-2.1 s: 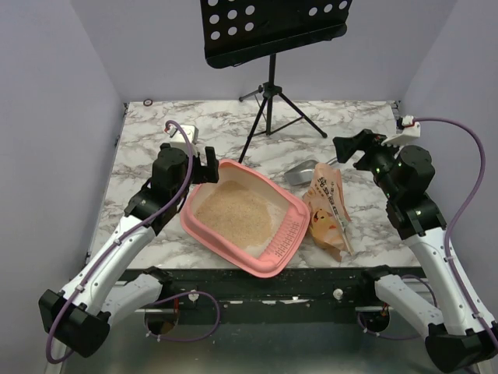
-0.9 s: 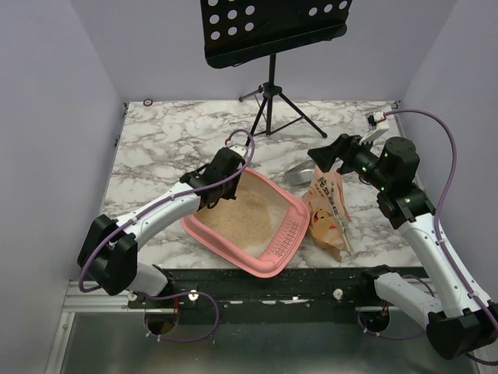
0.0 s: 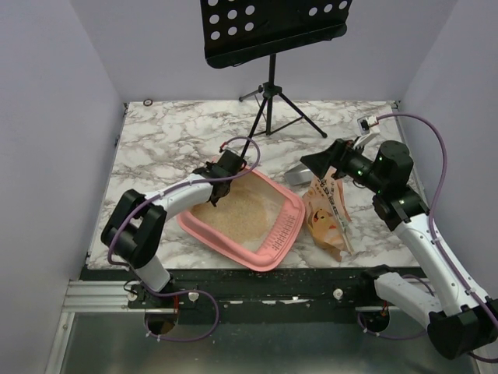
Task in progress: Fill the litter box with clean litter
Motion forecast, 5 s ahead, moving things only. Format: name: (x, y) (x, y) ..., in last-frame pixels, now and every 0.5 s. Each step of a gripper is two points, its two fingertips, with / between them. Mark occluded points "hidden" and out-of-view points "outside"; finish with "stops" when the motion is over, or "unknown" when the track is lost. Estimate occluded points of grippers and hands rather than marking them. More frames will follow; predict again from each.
pink litter box: (240, 214) (208, 198) (197, 182) stops
orange litter bag: (326, 211) (326, 211) (326, 211) (326, 211) (324, 212) (320, 213) (316, 214) (303, 207) (300, 204) stops
white bag sealing clip: (338, 221) (338, 221) (338, 221) (338, 221) (337, 221) (333, 220) (328, 219) (318, 209) stops
robot's left gripper: (202, 186)/(202, 186) (182, 161)/(182, 161) (170, 141)/(170, 141) (207, 157)/(207, 157) (207, 165)/(211, 166) (211, 177)/(216, 178) (209, 176)/(215, 177) (210, 176)/(214, 177) (208, 175)/(216, 177) (208, 176)/(218, 179) (208, 177)/(219, 180)
robot's right gripper: (302, 158)/(319, 155) (301, 160)/(316, 158) (300, 160)/(316, 158) (304, 160)/(324, 160) (304, 174)/(328, 172) (315, 183)/(322, 182) (301, 185)/(301, 185) (279, 182)/(279, 182) (286, 181)/(299, 170) (310, 202)/(326, 189) (310, 211)/(326, 199)

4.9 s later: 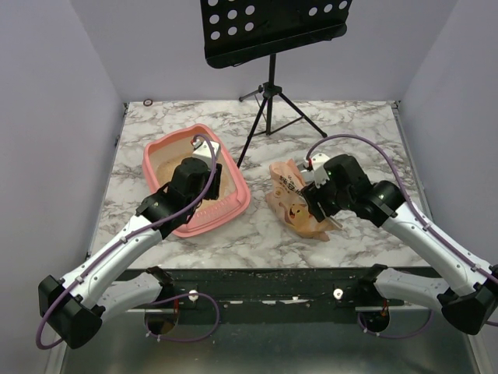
white bag sealing clip: (315, 206) (319, 208) (344, 187) (351, 197) (355, 203) stops
robot's left gripper: (208, 176)/(219, 180) (208, 177)/(220, 180) (208, 176)/(220, 180) (214, 179)/(226, 182) (220, 181)/(232, 185) (241, 147)/(258, 154) (274, 130)/(288, 139) (272, 162)/(282, 166) (277, 161)/(286, 164) (288, 166)/(292, 169) (290, 166)/(290, 169)
robot's right gripper: (310, 210)/(326, 197) (321, 206)/(321, 206) (346, 177)/(346, 177) (366, 191)/(366, 191) (353, 192)/(361, 195) (347, 191)/(361, 199) (349, 178)/(364, 186) (342, 186)/(358, 192) (341, 186)/(356, 192) (331, 180)/(345, 183) (309, 177)/(320, 171)

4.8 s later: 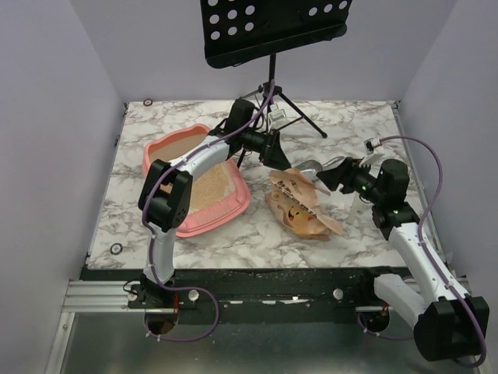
orange litter bag: (300, 205) (300, 203) (300, 203) (299, 203) (299, 203) (299, 207) (296, 218) (293, 223) (292, 225) (289, 226) (281, 226)
robot's left gripper: (291, 166)/(292, 170) (291, 159)/(289, 156) (288, 163)/(286, 158) (287, 163)/(286, 159) (289, 144)/(291, 144) (255, 147)/(267, 150) (220, 173)/(237, 179) (232, 188)/(245, 200) (247, 197)/(255, 216) (260, 202)/(264, 220) (255, 209)/(255, 209)
robot's right gripper: (318, 173)/(330, 172) (298, 183)/(310, 173) (293, 175)/(306, 166) (299, 173)/(299, 173) (301, 170)/(301, 170) (287, 173)/(287, 173) (261, 192)/(261, 192) (259, 204)/(259, 204) (259, 211)/(259, 211) (254, 204)/(254, 204) (240, 199)/(240, 199)

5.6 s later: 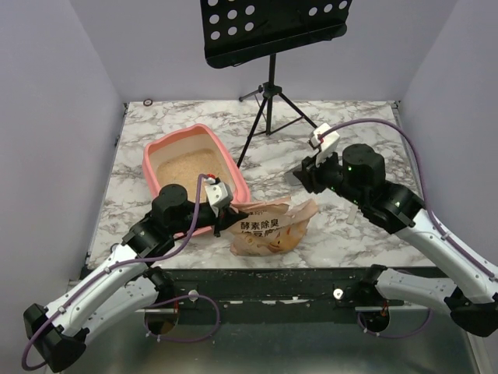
orange litter bag: (272, 228) (271, 231) (270, 233) (268, 233) (267, 235) (268, 236) (272, 228) (275, 213) (280, 220) stops
robot's left gripper: (248, 213)/(248, 213) (251, 223)/(251, 223) (250, 224)/(250, 224) (251, 222)/(251, 222) (253, 221)/(253, 221) (252, 223)/(252, 223) (267, 205)/(267, 205) (276, 186)/(276, 186) (267, 202)/(267, 202) (264, 204)/(264, 204) (264, 207)/(264, 207)
robot's right gripper: (292, 172)/(300, 165) (291, 196)/(291, 196) (290, 213)/(290, 213) (293, 226)/(293, 226) (285, 233)/(285, 233) (276, 232)/(285, 224) (285, 211)/(298, 204) (300, 219)/(312, 213) (303, 207)/(303, 207) (297, 214)/(297, 214) (292, 223)/(292, 223)

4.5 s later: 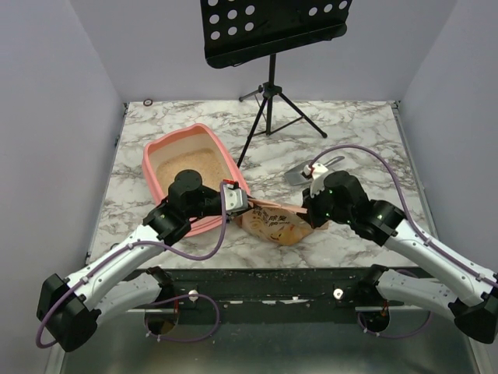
metal scoop: (310, 171) (310, 171) (310, 171) (310, 171) (310, 171) (310, 171) (310, 171) (310, 171) (310, 171) (313, 162) (321, 139)
robot's left gripper: (264, 204)/(264, 204) (264, 207)/(264, 207) (265, 212)/(265, 212) (261, 206)/(261, 206) (261, 202)/(261, 202) (253, 202)/(253, 202) (248, 197)/(252, 206) (238, 191)/(246, 204) (222, 179)/(233, 191) (213, 173)/(226, 184) (211, 170)/(224, 181)
robot's right gripper: (297, 214)/(297, 214) (292, 223)/(292, 223) (279, 224)/(286, 217) (287, 203)/(300, 197) (292, 194)/(308, 187) (303, 150)/(330, 146) (327, 136)/(349, 143) (311, 157)/(328, 161) (312, 165)/(328, 170) (315, 174)/(321, 175) (328, 166)/(328, 166)

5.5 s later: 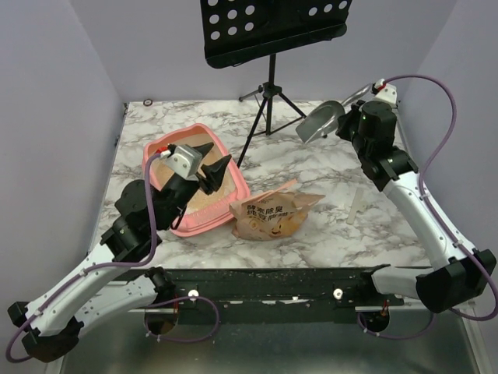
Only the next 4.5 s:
metal scoop: (328, 116) (319, 103) (310, 109) (296, 115) (290, 119) (285, 128) (278, 156) (273, 194) (270, 202) (268, 203)
robot's left gripper: (216, 144)/(231, 154) (258, 134)/(269, 142) (272, 128)/(278, 137) (271, 129)/(278, 137) (268, 130)/(269, 130) (262, 131)/(262, 131) (250, 169)/(250, 169) (246, 191)/(246, 191) (242, 199)/(242, 199) (240, 199)/(240, 199)
robot's right gripper: (341, 117)/(341, 117) (333, 101)/(333, 101) (325, 107)/(325, 107) (305, 112)/(305, 112) (300, 115)/(300, 115) (314, 124)/(334, 121) (320, 166)/(339, 152) (305, 200)/(316, 179) (297, 203)/(305, 181) (296, 217)/(300, 195)

